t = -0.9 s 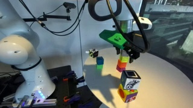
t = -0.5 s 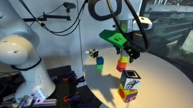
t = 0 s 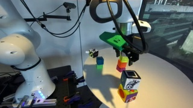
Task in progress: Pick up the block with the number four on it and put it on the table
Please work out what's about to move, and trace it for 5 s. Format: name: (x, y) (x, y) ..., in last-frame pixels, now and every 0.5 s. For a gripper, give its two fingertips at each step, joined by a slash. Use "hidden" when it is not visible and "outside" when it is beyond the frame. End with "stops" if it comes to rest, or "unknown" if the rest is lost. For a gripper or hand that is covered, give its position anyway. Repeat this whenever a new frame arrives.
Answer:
black and white patterned block: (131, 80) (131, 80) (131, 80) (131, 80) (131, 80) (131, 80) (134, 73) (132, 74) (129, 75) (124, 73) (124, 73)
gripper: (129, 65)/(118, 57) (130, 70)/(120, 62) (131, 76)/(121, 68) (133, 78)/(123, 70) (131, 80)/(124, 73) (131, 77)/(128, 75) (134, 70)/(132, 69) (134, 68)/(132, 67) (136, 71)/(131, 67) (134, 72)/(126, 66) (130, 70)/(121, 64)

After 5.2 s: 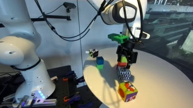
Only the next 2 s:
gripper: (127, 69)/(119, 62) (119, 60)/(111, 54) (113, 49)/(105, 44) (108, 44)/(101, 39) (107, 44)/(100, 39)

